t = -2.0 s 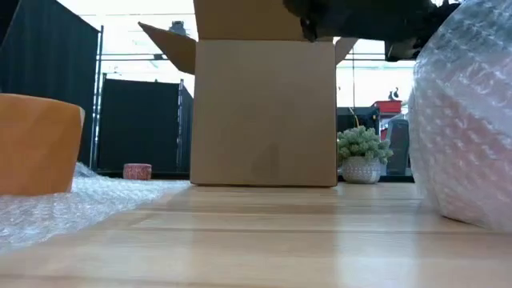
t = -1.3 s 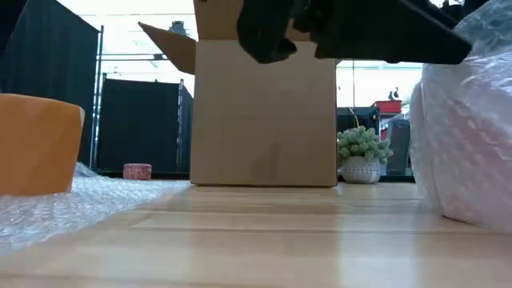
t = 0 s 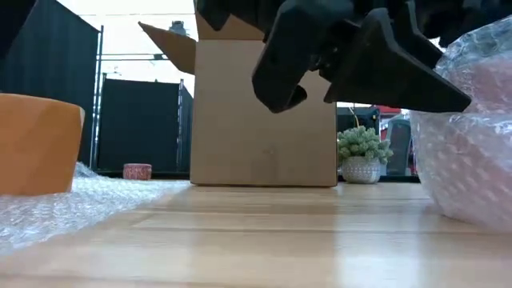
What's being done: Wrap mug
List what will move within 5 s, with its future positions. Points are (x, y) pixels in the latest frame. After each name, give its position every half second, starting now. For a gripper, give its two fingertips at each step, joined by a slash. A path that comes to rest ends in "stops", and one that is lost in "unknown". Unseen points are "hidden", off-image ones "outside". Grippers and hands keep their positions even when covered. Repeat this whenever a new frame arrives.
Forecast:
clear bubble wrap sheet: (472, 125) (472, 125) (472, 126) (472, 129) (470, 133) (469, 136) (475, 136) (475, 133) (473, 130) stops
left gripper: (469, 102)/(456, 70) (470, 104)/(456, 71) (476, 103)/(462, 70) (474, 103)/(465, 70) (457, 106)/(465, 69) (441, 108)/(464, 68) (466, 113)/(476, 65) (473, 118)/(476, 63) (468, 139)/(468, 74) (461, 165)/(458, 89) (469, 149)/(463, 81)
right gripper: (476, 52)/(500, 52) (488, 56)/(507, 56) outside (475, 55)/(500, 55) (474, 61)/(499, 61) (472, 68)/(498, 68) (477, 68)/(501, 66) (486, 53)/(507, 52) (485, 59)/(506, 58) (481, 70)/(504, 70) outside

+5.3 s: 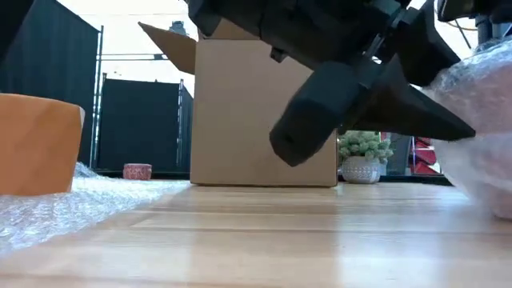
pink mug: (485, 138) (487, 139) (488, 141) (485, 141) (482, 138) (486, 138) (489, 139) (491, 141) (497, 137) stops
clear bubble wrap sheet: (478, 128) (480, 125) (481, 123) (479, 124) (477, 126) (479, 129) (482, 132) (486, 135) (492, 129) stops
left gripper: (475, 133)/(468, 72) (476, 112)/(475, 58) (476, 96)/(479, 47) (475, 99)/(476, 52) (467, 96)/(472, 56) (439, 105)/(437, 71) (418, 132)/(413, 104) (410, 186)/(405, 162) (409, 186)/(405, 162) (405, 186)/(402, 162) (428, 95)/(421, 80)

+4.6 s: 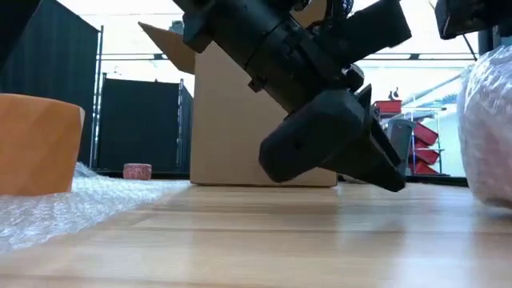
pink mug: (498, 136) (494, 138) (487, 143) (483, 146) stops
clear bubble wrap sheet: (493, 127) (488, 127) (480, 133) (476, 137) (475, 136) (474, 135) (475, 136) (475, 137) (475, 137) (475, 138) (473, 142)
left gripper: (404, 186)/(401, 162) (445, 68)/(437, 57) (492, 50)/(480, 37) (498, 79)/(485, 60) (496, 88)/(479, 68) (493, 98)/(474, 77) stops

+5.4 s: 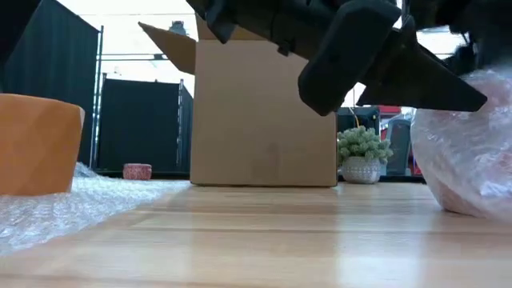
right gripper: (484, 88)/(506, 86) (488, 79)/(508, 77) (483, 81)/(505, 77) (489, 70)/(509, 66) (488, 79)/(508, 76) (490, 79)/(508, 77) (491, 80)/(509, 78) (489, 86)/(507, 84) (488, 83)/(507, 81) (490, 81)/(508, 78) (487, 84)/(507, 82)

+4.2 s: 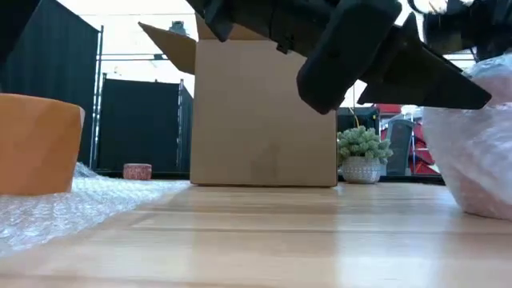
pink mug: (486, 145) (485, 145) (483, 145) (482, 145) (482, 145) (482, 145) (482, 145) (485, 136) (490, 122) hidden hidden
clear bubble wrap sheet: (479, 138) (478, 139) (478, 140) (477, 141) (476, 140) (476, 140) (476, 140) (479, 127) (485, 106) hidden hidden
left gripper: (490, 98)/(473, 78) (491, 98)/(473, 78) (492, 98)/(473, 78) (493, 98)/(474, 78) (491, 98)/(473, 78) (491, 98)/(473, 78) (492, 97)/(474, 77) (464, 95)/(450, 76) (418, 92)/(410, 74) outside outside
right gripper: (492, 78)/(509, 76) (489, 82)/(507, 80) (486, 86)/(506, 84) (482, 90)/(505, 88) (478, 88)/(501, 85) (478, 88)/(502, 85) (481, 89)/(504, 87) outside outside outside outside

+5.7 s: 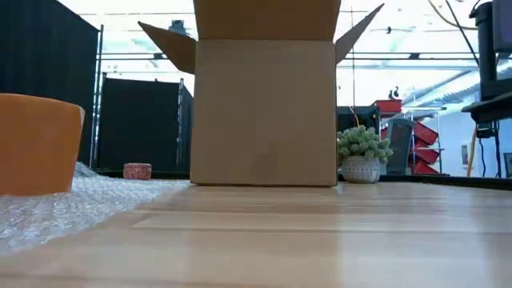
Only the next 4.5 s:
cardboard box: (263, 96) (263, 96) (246, 96) (246, 96) (246, 96) (246, 96) (246, 96) (245, 98) (241, 106) (241, 99)
right gripper: outside outside (240, 104)/(260, 108) (232, 112)/(264, 116) outside outside outside outside (280, 32)/(287, 28) (286, 19)/(292, 14)

